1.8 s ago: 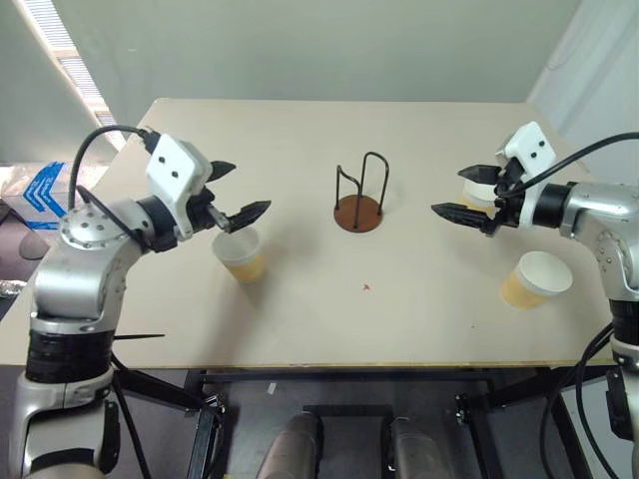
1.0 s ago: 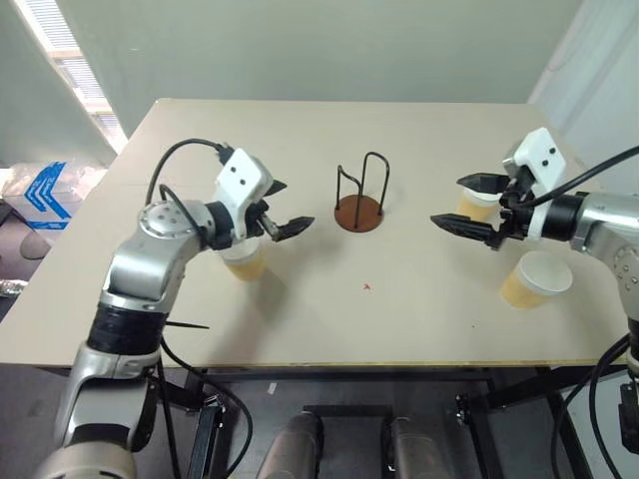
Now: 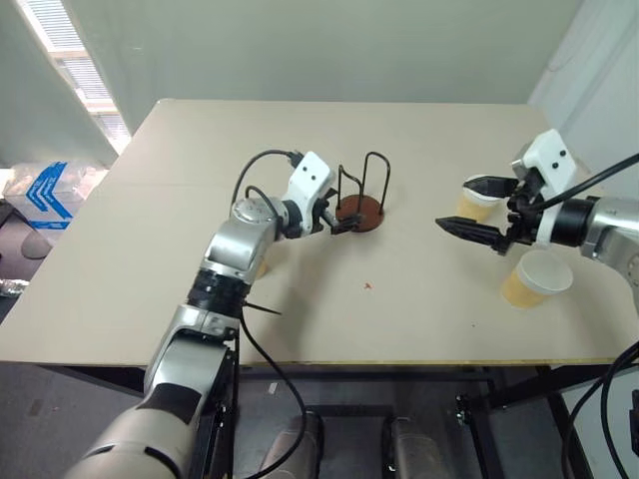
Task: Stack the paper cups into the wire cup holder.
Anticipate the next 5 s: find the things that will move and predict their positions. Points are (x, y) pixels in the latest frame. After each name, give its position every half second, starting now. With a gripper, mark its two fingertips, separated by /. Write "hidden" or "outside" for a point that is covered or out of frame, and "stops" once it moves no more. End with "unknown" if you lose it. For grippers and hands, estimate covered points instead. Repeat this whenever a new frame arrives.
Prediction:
wire cup holder with round wooden base: (360, 197) (360, 197) (365, 198) (380, 226) (400, 269) (403, 277) stops
yellow and white paper cup: (481, 202) (481, 202) (481, 202) (481, 202) (481, 202) (481, 202) (481, 202) (481, 202) (481, 202) (480, 199) (473, 186)
left gripper: (337, 191)/(363, 217) (356, 191)/(380, 214) (372, 192)/(384, 203) (386, 221)/(388, 226) (401, 267)/(403, 274) (387, 277)/(386, 305) (384, 265)/(380, 305) (359, 236)/(360, 282) (321, 203)/(332, 248) (323, 195)/(336, 241) (330, 188)/(342, 236)
right gripper: (462, 185)/(434, 221) (456, 186)/(429, 224) (467, 185)/(438, 223) (504, 182)/(475, 223) (522, 181)/(497, 229) (517, 182)/(493, 231) (498, 177)/(475, 224) (487, 175)/(464, 219) (485, 182)/(469, 220) (475, 187)/(468, 219) (472, 184)/(465, 200)

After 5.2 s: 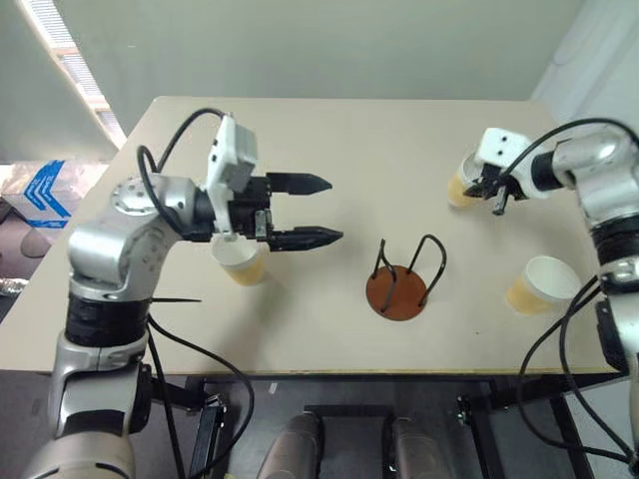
yellow and white paper cup: (470, 181) (440, 185) (427, 219) (399, 269) stops
yellow and white paper cup: (240, 254) (240, 254) (240, 254) (240, 254) (240, 254) (240, 254) (240, 254) (239, 253) (239, 243) (309, 193) (393, 186)
left gripper: (332, 186)/(344, 234) (329, 228)/(332, 278) (326, 226)/(329, 276) (324, 225)/(327, 274) (254, 215)/(259, 266) (240, 222)/(243, 271) (227, 229)/(228, 276) (236, 237)/(236, 275) (241, 249)/(248, 259) (302, 198)/(315, 217) (381, 188)/(391, 213)
right gripper: (470, 183)/(463, 193) (450, 195)/(437, 214) (437, 230)/(429, 246) (412, 231)/(419, 262) (437, 181)/(431, 220) (428, 188)/(422, 227) (418, 195)/(413, 234) (418, 197)/(412, 237) (427, 190)/(419, 230) (469, 204)/(459, 241) (481, 217)/(472, 257)

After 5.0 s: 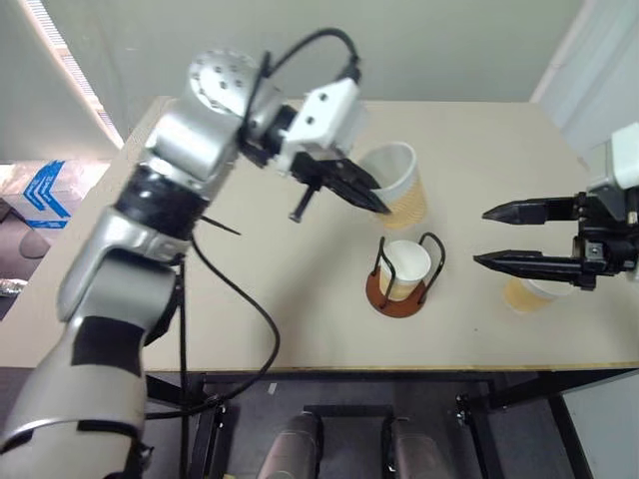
yellow and white paper cup: (393, 186) (408, 226) (410, 256) (405, 266) stops
yellow and white paper cup: (536, 281) (536, 281) (536, 281) (536, 281) (536, 281) (536, 281) (531, 266) (521, 242) (450, 219) (421, 231) (411, 245)
left gripper: (381, 188)/(391, 213) (416, 216)/(405, 246) (440, 232)/(407, 271) (402, 189)/(380, 241) (339, 205)/(336, 258) (325, 216)/(326, 266) (319, 214)/(321, 263) (314, 211)/(315, 259) (313, 210)/(313, 258) (307, 204)/(312, 250) (298, 194)/(310, 236)
right gripper: (481, 217)/(472, 257) (491, 216)/(480, 258) (497, 216)/(484, 257) (525, 228)/(504, 276) (565, 262)/(545, 308) (560, 281)/(544, 323) (543, 272)/(528, 304) (526, 248)/(513, 264) (458, 229)/(446, 246) (451, 223)/(435, 245) (471, 206)/(449, 234)

